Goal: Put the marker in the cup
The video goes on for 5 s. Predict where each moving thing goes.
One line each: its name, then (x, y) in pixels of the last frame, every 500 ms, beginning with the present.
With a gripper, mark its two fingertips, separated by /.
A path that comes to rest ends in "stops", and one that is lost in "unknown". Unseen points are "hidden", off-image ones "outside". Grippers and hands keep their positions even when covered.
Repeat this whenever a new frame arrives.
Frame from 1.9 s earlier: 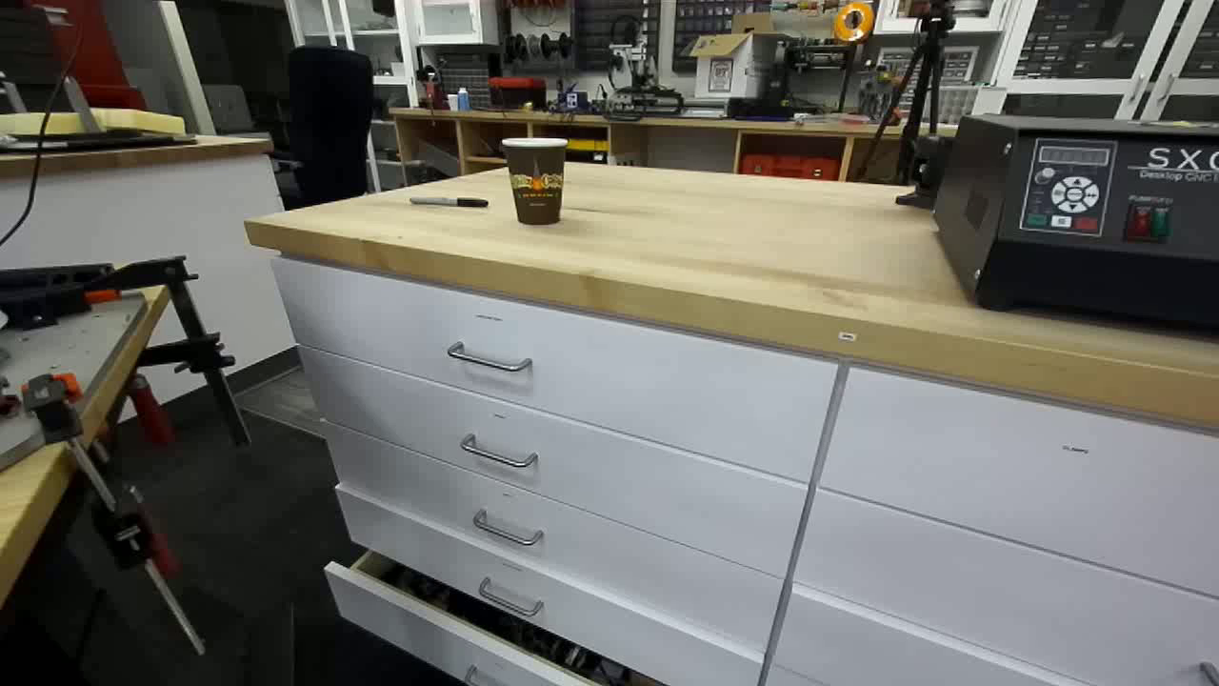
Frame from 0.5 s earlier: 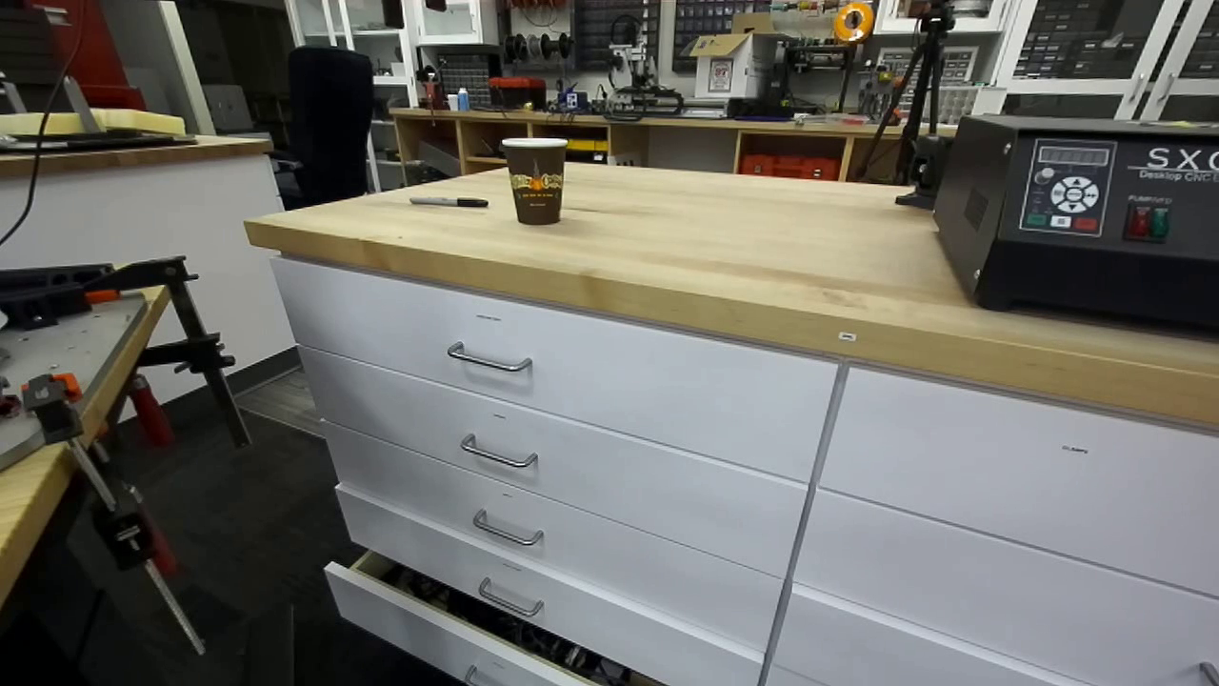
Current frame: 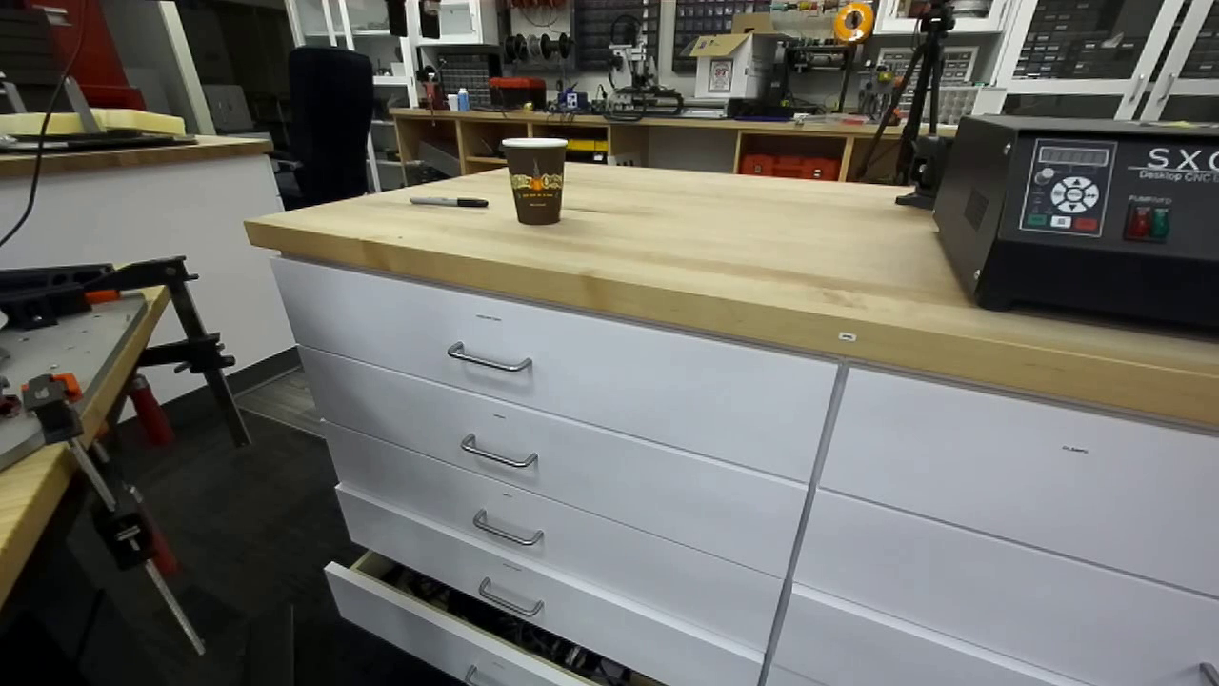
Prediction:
gray marker with black cap: (450, 202) (450, 202) (450, 202) (450, 202) (450, 202) (450, 202) (450, 202) (450, 202) (450, 202) (451, 200) (435, 169)
gripper: (431, 37)/(401, 36) (430, 50)/(405, 43) (410, 70)/(404, 63) (404, 105)/(414, 103) (417, 148)/(439, 147) (442, 179)/(469, 174) (466, 192)/(488, 187) (462, 194)/(481, 189) (453, 209)/(473, 204) (463, 207)/(468, 205) (454, 180)/(458, 179)

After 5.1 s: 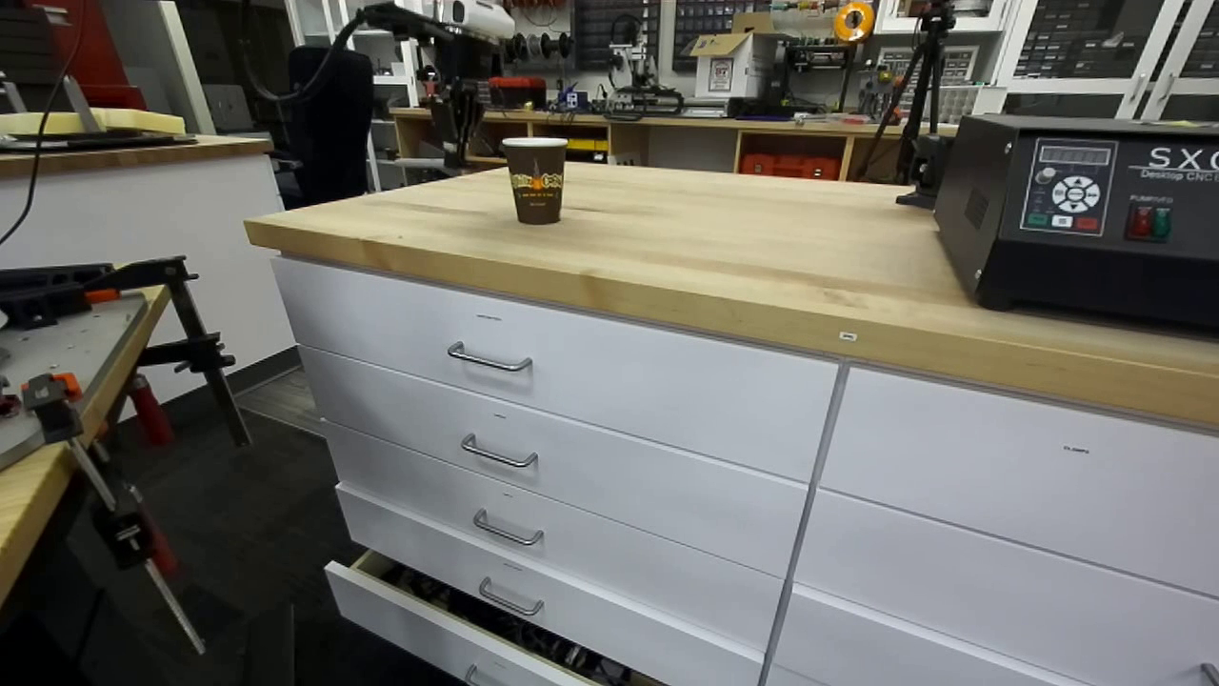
gray marker with black cap: (432, 164) (468, 110) (490, 99) (510, 102) (526, 99) (530, 102) (531, 108) (531, 115) (535, 115) (544, 116) (546, 121)
gripper: (453, 171)/(457, 170) (493, 105)/(496, 105) (514, 90)/(516, 91) (535, 93)/(537, 94) (555, 88)/(557, 89) (555, 94)/(558, 94) (552, 110)/(555, 110) (556, 106)/(559, 107) (561, 104)/(564, 104) (571, 108)/(573, 108) (573, 111)/(576, 112)

